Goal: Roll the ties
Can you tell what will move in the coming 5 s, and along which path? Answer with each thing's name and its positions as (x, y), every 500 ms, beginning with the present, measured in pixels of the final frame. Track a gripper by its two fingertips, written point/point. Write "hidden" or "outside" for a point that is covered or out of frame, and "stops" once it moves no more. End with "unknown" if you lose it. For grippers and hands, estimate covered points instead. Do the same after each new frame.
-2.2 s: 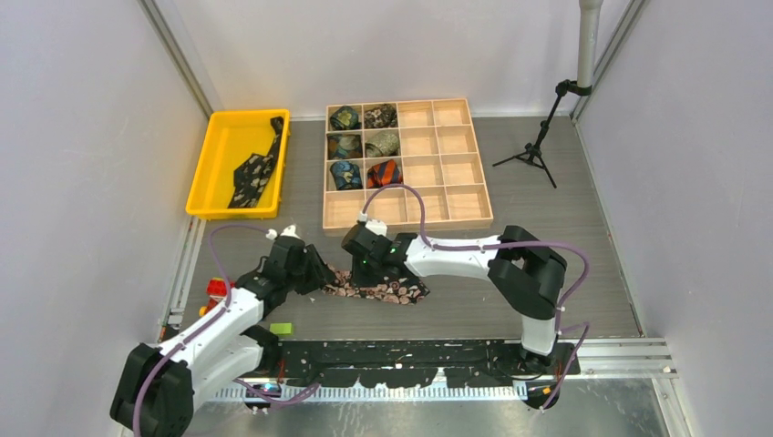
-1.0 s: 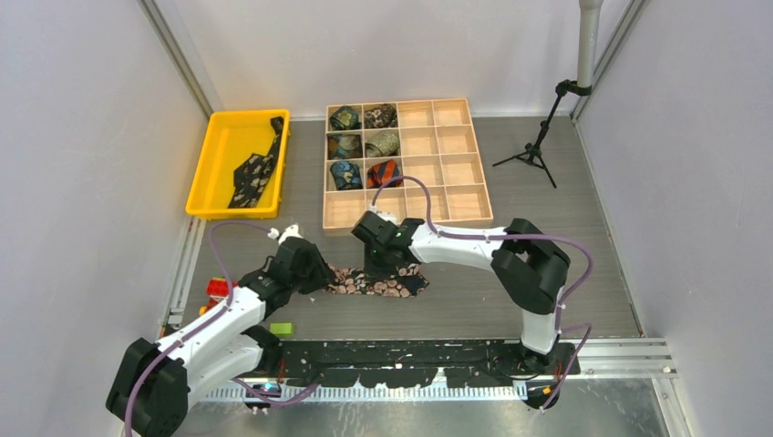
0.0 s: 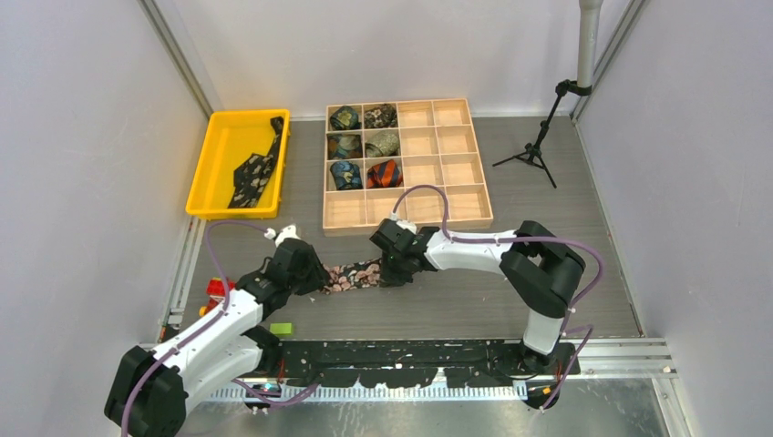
red and blue toy brick vehicle: (216, 298) (222, 298) (231, 300) (236, 301) (235, 303) (231, 305) (239, 305) stops
robot's left gripper: (317, 279)/(327, 275) (311, 276)/(322, 272) (310, 271)/(321, 269) (316, 267)/(329, 266) (326, 263)/(337, 266) (329, 263)/(346, 268) (330, 262)/(349, 267) (323, 255)/(347, 259) (289, 260)/(316, 259) (289, 262)/(316, 261) (294, 263)/(320, 262)
robot's right gripper: (383, 283)/(386, 283) (388, 282)/(391, 282) (368, 263)/(371, 263) (402, 252)/(405, 253) (415, 250)/(418, 251) (417, 249)/(420, 249) (415, 245)/(418, 246) (403, 242)/(406, 243) (347, 249)/(350, 250) (334, 258)/(336, 259) (345, 267)/(347, 267)

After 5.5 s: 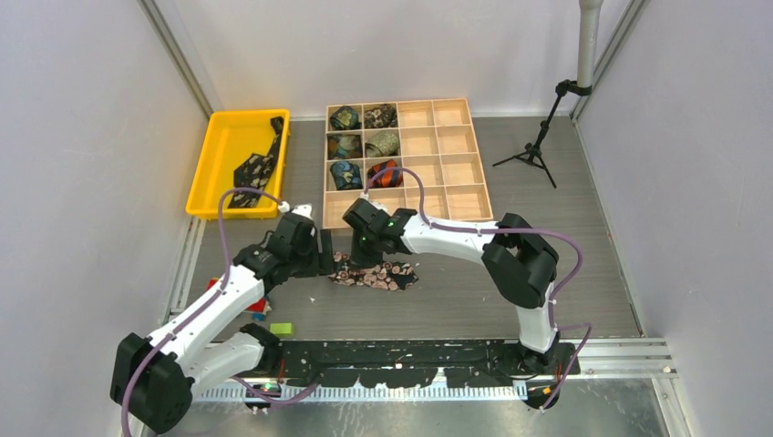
robot's left gripper: (308, 267)/(334, 265) (316, 274)/(342, 271) (317, 273)/(343, 269) (324, 274)/(348, 269) (334, 275)/(354, 270) (340, 276)/(353, 272) (342, 281)/(354, 278) stops
robot's right gripper: (351, 266)/(353, 267) (352, 264)/(355, 265) (353, 269)/(356, 269) (355, 269)/(358, 269) (359, 268)/(361, 269) (364, 273)/(366, 273) (372, 276)/(375, 276) (385, 260)/(387, 260) (388, 272)/(390, 272) (377, 265)/(379, 265) (370, 273)/(371, 273)

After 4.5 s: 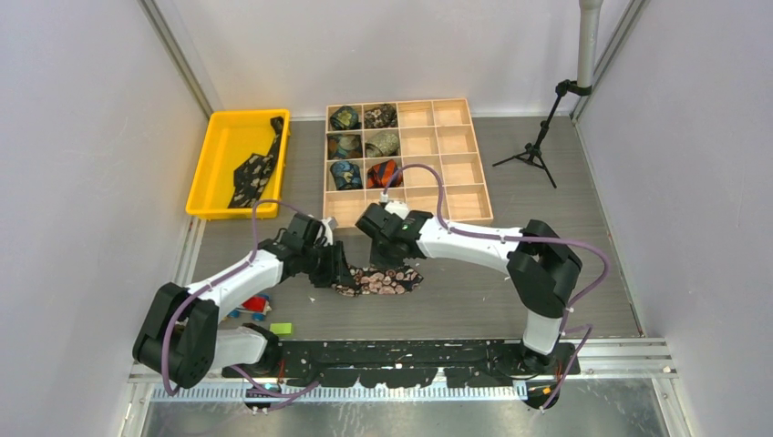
dark floral tie: (377, 281) (377, 280) (375, 280) (369, 277) (365, 274) (362, 271) (359, 269) (351, 265) (346, 264) (354, 266) (369, 268)
red and blue toy brick vehicle: (246, 305) (246, 305) (246, 305) (243, 304) (238, 303) (228, 303) (238, 306) (243, 305) stops
robot's left gripper: (343, 285)/(354, 283) (343, 282)/(354, 280) (341, 278)/(353, 277) (335, 275)/(348, 276) (329, 265)/(341, 268) (329, 260)/(353, 268) (325, 251)/(352, 257) (274, 243)/(303, 240) (294, 256)/(315, 252) (303, 259)/(322, 253) (328, 266)/(345, 259)
robot's right gripper: (376, 265)/(378, 265) (370, 273)/(372, 273) (371, 276)/(372, 276) (392, 256)/(393, 257) (421, 254)/(423, 255) (424, 253)/(426, 254) (407, 255)/(410, 256) (330, 231)/(333, 232) (339, 258)/(342, 259) (349, 254)/(352, 255) (379, 253)/(383, 253)

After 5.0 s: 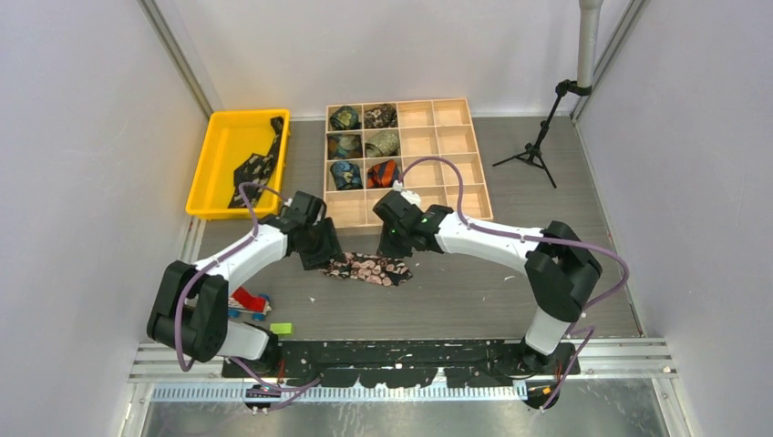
robot's left gripper: (327, 266)/(344, 258) (328, 257)/(350, 251) (335, 261)/(359, 265) (338, 267)/(360, 273) (334, 264)/(345, 267) (326, 253)/(337, 256) (326, 250)/(339, 253) (324, 245)/(346, 251) (316, 235)/(344, 239) (288, 242)/(315, 242) (299, 251)/(324, 247)
robot's right gripper: (379, 254)/(382, 254) (375, 256)/(378, 256) (375, 267)/(378, 268) (384, 275)/(386, 276) (382, 274)/(384, 275) (381, 274)/(383, 275) (381, 274)/(383, 275) (386, 277)/(389, 278) (360, 279)/(363, 280) (369, 272)/(372, 272) (390, 270)/(393, 271)

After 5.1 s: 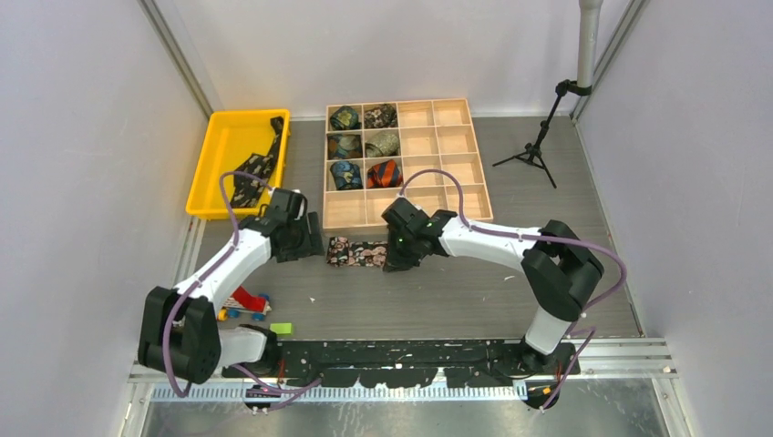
dark floral tie: (370, 254) (372, 254) (375, 254) (377, 254) (377, 254) (377, 254) (379, 254) (379, 259) (376, 268) (371, 273) (367, 273)
robot's left gripper: (299, 257)/(322, 251) (292, 253)/(315, 246) (292, 253)/(315, 245) (306, 250)/(329, 244) (320, 254)/(344, 247) (334, 255)/(351, 249) (343, 253)/(352, 249) (343, 261)/(351, 259) (339, 270)/(349, 269) (336, 266)/(346, 267) (331, 262)/(342, 265)
robot's right gripper: (385, 269)/(388, 269) (330, 246)/(334, 246) (340, 247)/(343, 247) (350, 249)/(352, 249) (355, 248)/(358, 249) (356, 249)/(359, 249) (359, 248)/(361, 248) (376, 251)/(378, 251) (381, 267)/(384, 267) (388, 269)/(390, 269) (413, 243)/(416, 244)

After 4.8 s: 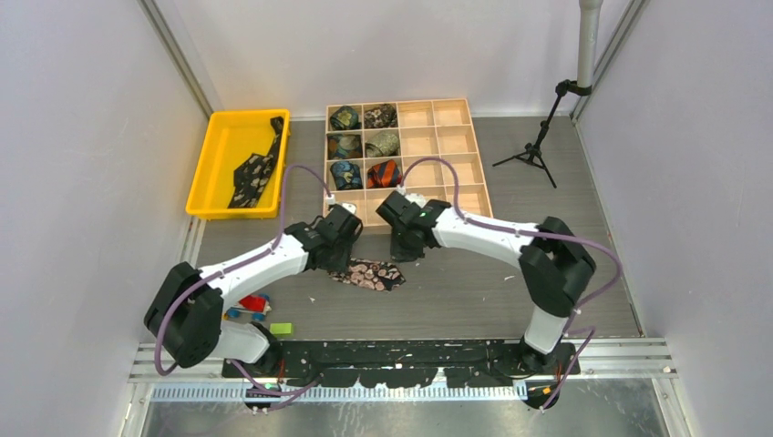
red and blue toy brick vehicle: (245, 307) (244, 306) (231, 302) (228, 301) (237, 303) (246, 306) stops
robot's left gripper: (332, 263)/(343, 265) (335, 259)/(345, 263) (344, 260)/(352, 266) (343, 259)/(362, 274) (332, 249)/(360, 263) (304, 250)/(332, 253) (300, 259)/(325, 255) (311, 263)/(334, 259) (326, 264)/(348, 260) (335, 266)/(355, 263) (344, 270)/(361, 266)
robot's right gripper: (398, 258)/(400, 259) (438, 240)/(447, 243) (443, 236)/(453, 240) (442, 226)/(453, 230) (421, 221)/(432, 225) (353, 245)/(361, 246) (342, 254)/(348, 255) (354, 262)/(359, 263) (361, 264)/(366, 265) (364, 266)/(369, 267) (370, 271)/(374, 272)

